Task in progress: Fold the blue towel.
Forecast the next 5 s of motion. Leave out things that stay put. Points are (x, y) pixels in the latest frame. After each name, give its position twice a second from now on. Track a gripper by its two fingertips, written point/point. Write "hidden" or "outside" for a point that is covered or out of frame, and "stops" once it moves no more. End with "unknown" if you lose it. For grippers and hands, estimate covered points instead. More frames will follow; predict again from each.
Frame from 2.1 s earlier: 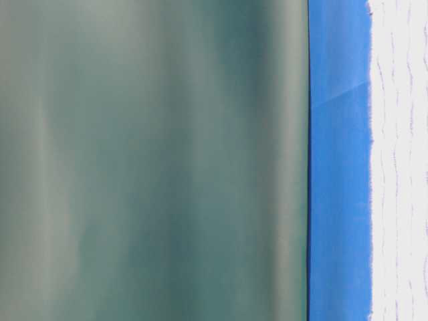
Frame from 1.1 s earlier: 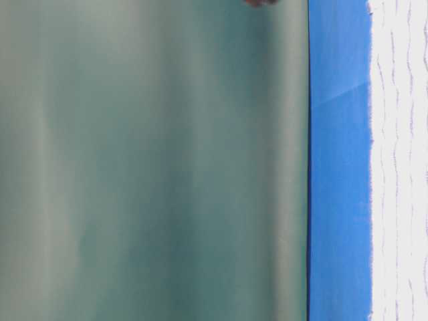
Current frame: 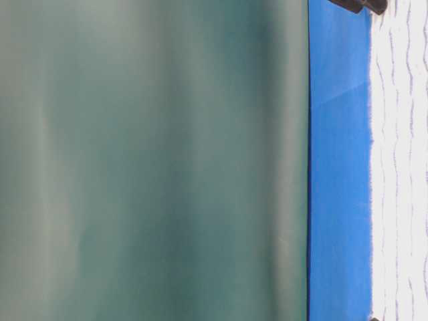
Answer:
white towel with blue stripes: (403, 160) (401, 162) (397, 162) (385, 162) (389, 159) (405, 154) (420, 149) (426, 147) stops
left gripper: (370, 320)/(376, 319) (376, 310)/(383, 316) (375, 315)/(380, 319) outside outside outside outside outside outside outside outside
right gripper: (358, 11)/(381, 12) (363, 14)/(377, 13) (366, 14)/(375, 11) (339, 12)/(347, 8) outside outside outside outside outside outside outside

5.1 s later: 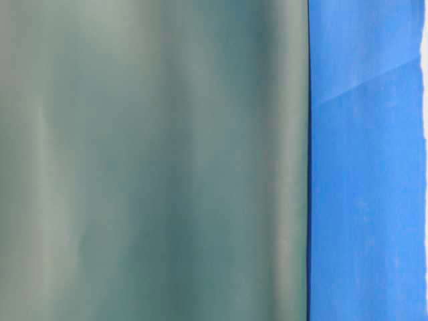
white towel with blue stripes: (426, 147) (424, 148) (401, 153) (379, 159) (361, 156) (348, 149) (338, 97) (345, 69) (358, 91) (370, 136) (378, 164)
left gripper: outside outside outside outside outside (319, 191)/(331, 201) (302, 59)/(316, 67) (325, 1)/(339, 7) (381, 47)/(399, 53) (411, 144)/(417, 153) (427, 202)/(427, 216)
right gripper: outside outside outside outside outside (245, 84)/(250, 80) (215, 139)/(220, 134) (224, 127)/(229, 122) (247, 134)/(253, 128) (276, 173)/(282, 167) (297, 201)/(304, 195)

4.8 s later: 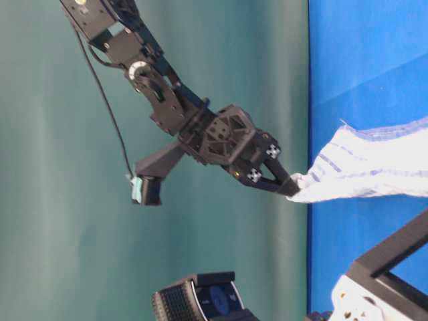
white towel with blue stripes: (377, 162) (382, 177) (388, 193) (388, 193) (388, 193) (387, 192) (385, 191) (384, 190) (376, 189) (364, 188) (372, 189)
left gripper: (427, 199)/(427, 210) (413, 233)/(417, 247) (356, 267)/(366, 276) (302, 241)/(311, 247) (313, 219)/(321, 224) (338, 215)/(344, 219) (340, 217)/(346, 221) (342, 218)/(348, 222) (325, 215)/(331, 220) (299, 215)/(306, 221) (338, 229)/(348, 237)
right gripper: (292, 195)/(298, 189) (280, 197)/(287, 191) (252, 163)/(257, 158) (270, 128)/(276, 122) (317, 137)/(323, 131) (337, 147)/(344, 141) (337, 149)/(343, 143) (336, 151)/(342, 145) (329, 151)/(336, 144) (314, 150)/(322, 143) (331, 135)/(340, 126)

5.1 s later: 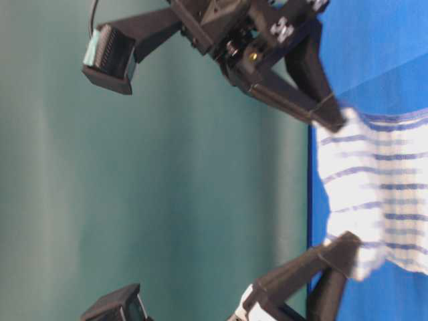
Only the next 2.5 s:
white towel with blue stripes: (375, 189) (402, 186) (419, 183) stops
left gripper: (349, 233)/(360, 241) (399, 260)/(403, 270) (427, 274)/(427, 294) (411, 276)/(412, 309) (341, 298)/(347, 310) outside
right gripper: (336, 131)/(345, 122) (394, 102)/(397, 91) (427, 88)/(427, 67) (407, 89)/(415, 50) (298, 51)/(338, 16) outside

